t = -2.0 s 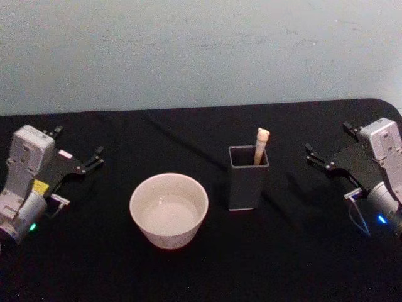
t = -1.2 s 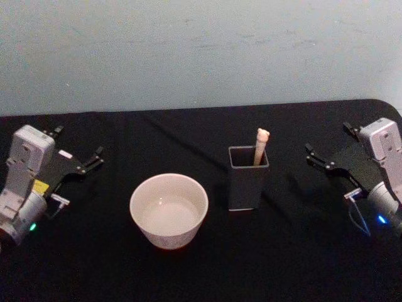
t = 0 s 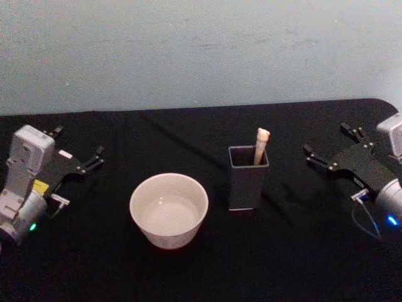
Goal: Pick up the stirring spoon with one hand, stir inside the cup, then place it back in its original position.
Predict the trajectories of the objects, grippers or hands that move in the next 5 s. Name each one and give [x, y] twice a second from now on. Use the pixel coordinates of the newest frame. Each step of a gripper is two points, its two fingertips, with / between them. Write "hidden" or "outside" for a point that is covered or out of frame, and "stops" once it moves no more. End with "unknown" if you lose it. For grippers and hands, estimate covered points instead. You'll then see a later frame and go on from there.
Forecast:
metal spoon with cream handle: [256, 165] [256, 165] [256, 165] [256, 165] [256, 165] [256, 165] [256, 165] [256, 165] [258, 164] [258, 164] [259, 153]
robot's right gripper: [308, 148]/[343, 128] [291, 161]/[322, 137] [268, 154]/[296, 131] [253, 148]/[281, 126] [249, 146]/[277, 125] [250, 146]/[277, 125] [251, 145]/[275, 126] [257, 140]/[269, 130] [261, 138]/[267, 133] [261, 138]/[267, 133] [263, 128]/[269, 124]

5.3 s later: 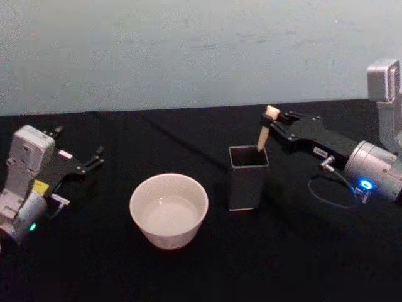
metal spoon with cream handle: [260, 147] [264, 125] [256, 105] [221, 122] [204, 147] [187, 172] [170, 197] [174, 185] [178, 174] [178, 180] [174, 197]
robot's right gripper: [267, 116]/[273, 112] [276, 93]/[282, 89] [269, 71]/[276, 68] [232, 87]/[238, 83] [203, 127]/[209, 121] [186, 156]/[191, 149] [168, 169]/[173, 161] [156, 166]/[161, 159] [168, 142]/[174, 136] [187, 152]/[193, 146] [181, 180]/[186, 172]

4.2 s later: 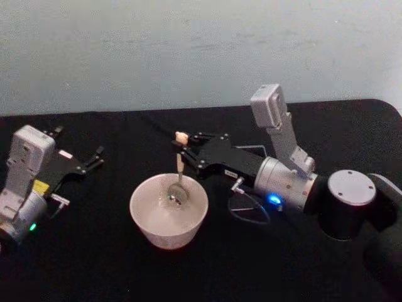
metal spoon with cream handle: [180, 169] [176, 187] [173, 204] [179, 193] [186, 183] [188, 187] [184, 199] [184, 188] [185, 177] [180, 175] [173, 176]
robot's right gripper: [178, 143]/[183, 137] [190, 163]/[195, 157] [171, 181]/[176, 174] [156, 158]/[162, 151] [177, 143]/[183, 138] [191, 164]/[197, 158] [176, 182]/[182, 175] [162, 163]/[167, 157] [179, 146]/[185, 140] [188, 172]/[193, 165] [166, 177]/[171, 170]

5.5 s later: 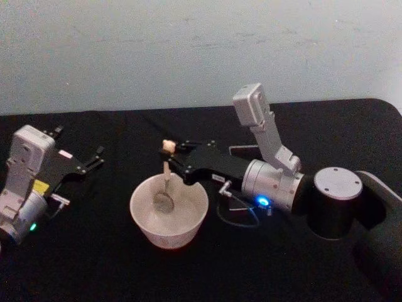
metal spoon with cream handle: [166, 177] [184, 183] [185, 195] [186, 187] [198, 161] [219, 131] [248, 113] [266, 117] [263, 133] [260, 149] [257, 161]
robot's right gripper: [165, 150]/[171, 145] [185, 153]/[191, 147] [184, 169]/[189, 163] [184, 161]/[190, 155] [201, 132]/[207, 127] [227, 95]/[233, 92] [266, 77]/[272, 74] [285, 81]/[291, 78] [277, 100]/[283, 96] [267, 120]/[273, 116] [261, 134]/[267, 130]

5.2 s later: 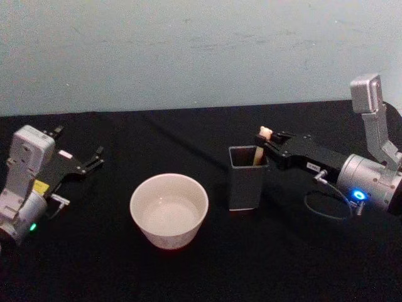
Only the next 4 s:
robot's right gripper: [260, 137]/[266, 134] [260, 142]/[265, 138] [260, 142]/[266, 138] [253, 146]/[269, 135] [252, 137]/[279, 120] [287, 85]/[324, 75] [287, 139]/[323, 125] [287, 153]/[322, 139] [286, 152]/[322, 139]

